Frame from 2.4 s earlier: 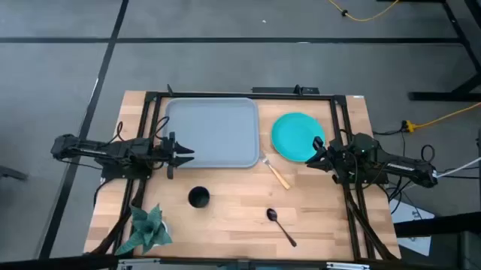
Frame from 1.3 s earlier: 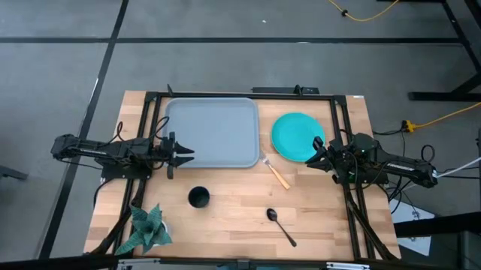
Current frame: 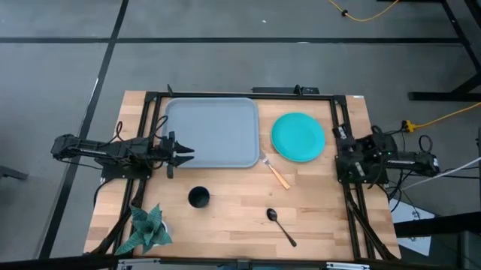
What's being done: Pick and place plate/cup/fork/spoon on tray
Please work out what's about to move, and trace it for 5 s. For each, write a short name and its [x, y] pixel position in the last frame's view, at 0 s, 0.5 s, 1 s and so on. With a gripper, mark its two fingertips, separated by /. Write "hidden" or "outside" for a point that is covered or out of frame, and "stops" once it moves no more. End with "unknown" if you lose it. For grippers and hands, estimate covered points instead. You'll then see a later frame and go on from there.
robot's right gripper: [339, 152]/[338, 148] [290, 159]/[289, 155] [289, 151]/[290, 148] [293, 156]/[294, 153] [293, 155]/[294, 153] [292, 153]/[293, 150] [291, 159]/[293, 153] [289, 167]/[291, 161] [291, 160]/[292, 154] [297, 161]/[299, 155] [300, 158]/[302, 151]

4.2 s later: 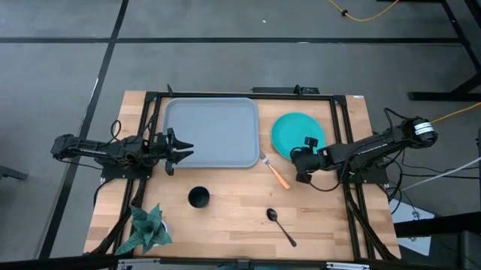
teal plate: [298, 137] [298, 134] [298, 131] [292, 127] [265, 119] [225, 116] [216, 124] [207, 131] [204, 134] stops
robot's right gripper: [296, 161]/[297, 155] [299, 160]/[300, 154] [300, 155]/[302, 149] [294, 150]/[294, 150] [269, 143]/[269, 143] [232, 137]/[232, 137] [216, 149]/[216, 149] [213, 150]/[213, 148] [209, 153]/[209, 151] [211, 149]/[211, 147] [253, 143]/[253, 141]

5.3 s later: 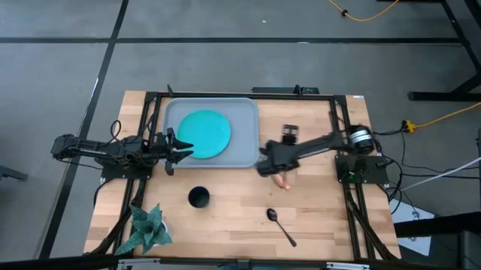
dark cup: [198, 197] [198, 197] [198, 197] [198, 197] [198, 197] [198, 197] [212, 196] [217, 147] [197, 103] [190, 97] [228, 94]
robot's left gripper: [194, 145]/[194, 151] [190, 138]/[190, 144] [189, 148]/[187, 153] [202, 162]/[201, 168] [204, 183]/[202, 189] [205, 185]/[204, 191] [208, 187]/[209, 189] [224, 151]/[224, 151] [186, 93]/[186, 93] [178, 97]/[178, 97] [229, 83]/[229, 83]
robot's right gripper: [291, 138]/[291, 136] [318, 148]/[319, 146] [301, 158]/[302, 156] stops

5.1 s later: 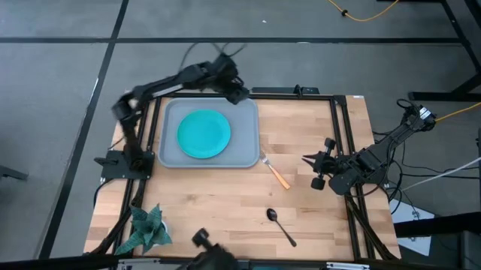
dark cup: [238, 93] [238, 102] [239, 106] [239, 108] [240, 111] [240, 111] [240, 111] hidden hidden hidden hidden
robot's left gripper: [234, 87]/[234, 87] [236, 101]/[236, 101] [234, 105]/[234, 105] [235, 108]/[236, 108] [235, 106]/[236, 108] [238, 98]/[239, 99] [239, 109]/[240, 111] [235, 131]/[235, 133] [238, 130]/[238, 132] [236, 129]/[236, 131] [229, 129]/[229, 131]
robot's right gripper: [303, 159]/[303, 157] [303, 162]/[304, 159] [303, 162]/[304, 160] [303, 162]/[304, 160] [303, 163]/[304, 161] [303, 163]/[304, 161] [303, 163]/[304, 161] [303, 166]/[304, 164] [302, 171]/[303, 169] [301, 169]/[302, 167] [298, 169]/[299, 167]

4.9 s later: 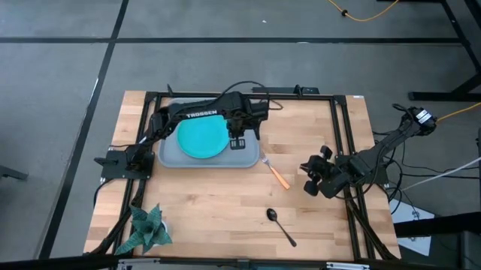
robot's left gripper: [235, 132]/[236, 134] [228, 131]/[228, 133] [210, 125]/[210, 127] [206, 139]/[206, 141] [200, 146]/[200, 148] [193, 145]/[193, 147] stops

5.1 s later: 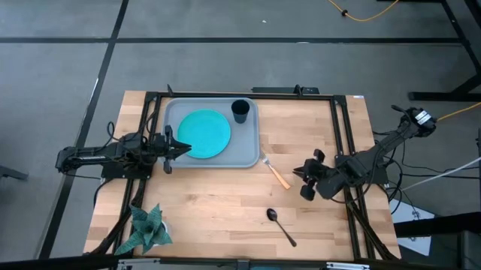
fork with wooden handle: [275, 170] [275, 170] [275, 170] [275, 170] [275, 170] [275, 170] [276, 170] [277, 163] [272, 147] [260, 142] [252, 143]
robot's right gripper: [293, 172]/[294, 170] [285, 172]/[286, 170] [278, 177]/[279, 175] [270, 171]/[271, 169] [276, 174]/[278, 172] [275, 175]/[278, 172] [277, 174]/[280, 172] [285, 169]/[287, 167] [273, 149]/[275, 148] [260, 147]/[262, 146] [249, 145]/[251, 145]

